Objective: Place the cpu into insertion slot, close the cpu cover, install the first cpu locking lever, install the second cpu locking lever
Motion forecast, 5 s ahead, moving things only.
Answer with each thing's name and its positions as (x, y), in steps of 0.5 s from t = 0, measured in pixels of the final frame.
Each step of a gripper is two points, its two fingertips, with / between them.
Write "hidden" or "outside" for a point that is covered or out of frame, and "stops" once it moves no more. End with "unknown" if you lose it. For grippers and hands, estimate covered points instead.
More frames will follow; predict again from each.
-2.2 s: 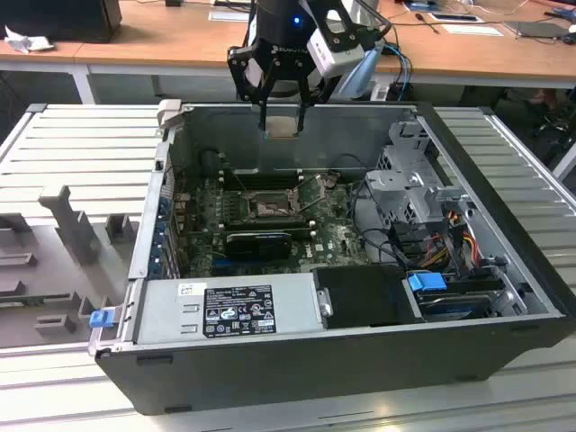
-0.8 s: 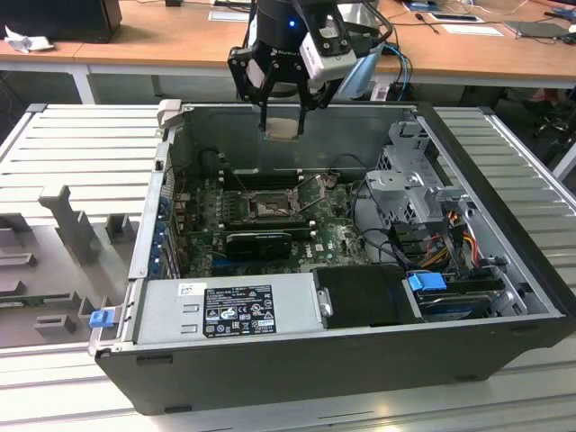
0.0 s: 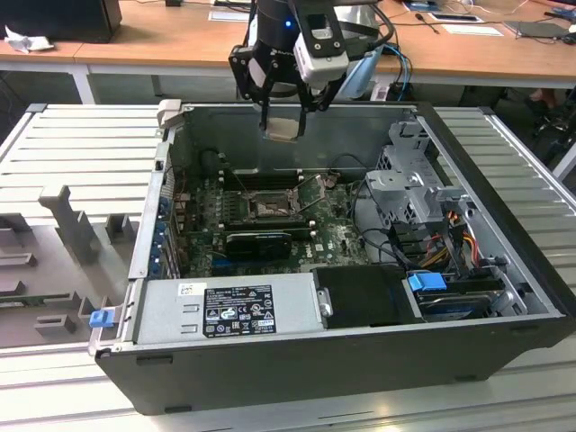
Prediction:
silver square CPU: (282, 130) (282, 130) (283, 131) (283, 131) (284, 132) (284, 132) (284, 133) (284, 133) (285, 135) (285, 138) (285, 141)
gripper: (299, 133)/(268, 128) (300, 134)/(269, 128) (300, 135)/(270, 127) (301, 136)/(272, 127) (301, 138)/(273, 127) (301, 139)/(275, 127) (301, 140)/(275, 127) (301, 141)/(277, 127) (301, 143)/(279, 128) (300, 147)/(280, 131) (299, 152)/(283, 135)

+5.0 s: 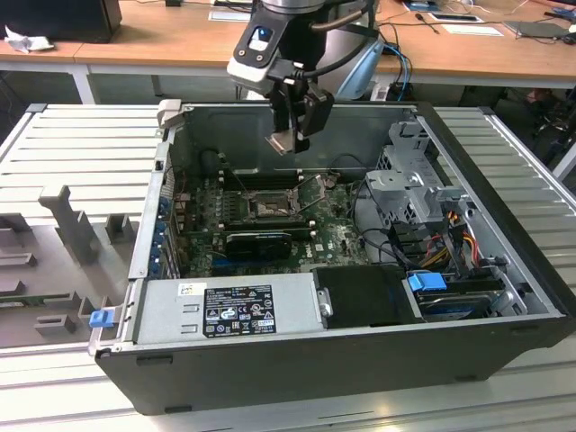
silver square CPU: (285, 141) (285, 144) (285, 146) (285, 149) (285, 151) (285, 156) (284, 162) (284, 168) stops
gripper: (299, 152)/(283, 135) (296, 153)/(282, 135) (295, 155)/(284, 137) (294, 159)/(286, 140) (293, 162)/(287, 143) (292, 168)/(286, 149) (291, 177)/(286, 158) (290, 180)/(285, 161) stops

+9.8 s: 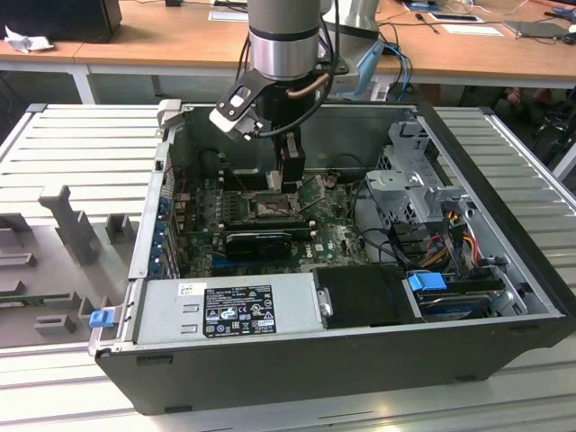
silver square CPU: (282, 181) (282, 181) (282, 183) (281, 184) (280, 186) (280, 187) (279, 189) (279, 191) (278, 192) stops
gripper: (288, 193)/(284, 174) (288, 194)/(284, 175) (288, 195)/(284, 176) (288, 196)/(284, 177) (287, 198)/(283, 179) (286, 200)/(282, 181) (285, 201)/(282, 182) (284, 205)/(281, 186) (283, 204)/(280, 186) (282, 205)/(279, 187) (278, 207)/(276, 188)

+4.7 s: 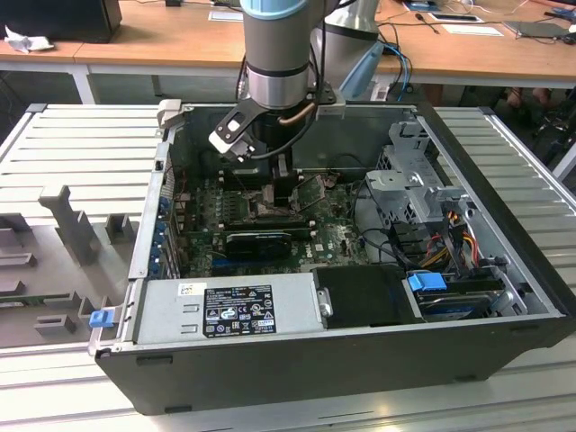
gripper: (281, 206)/(278, 188) (276, 207)/(274, 189) (275, 209)/(273, 191) (275, 214)/(273, 195) stops

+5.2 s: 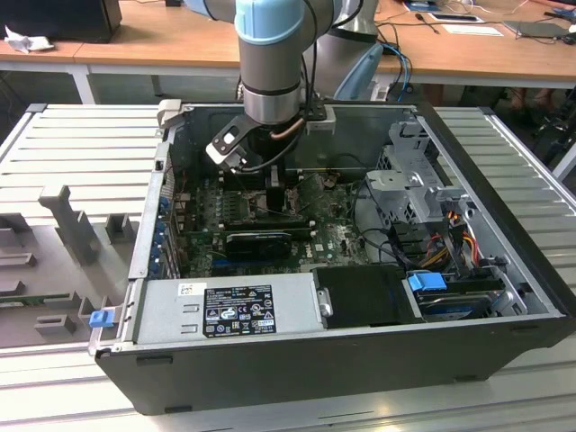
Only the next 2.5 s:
gripper: (275, 215)/(274, 194) (275, 207)/(275, 195) (275, 200)/(275, 200) (275, 199)/(275, 198) (276, 194)/(276, 194) (276, 191)/(276, 191)

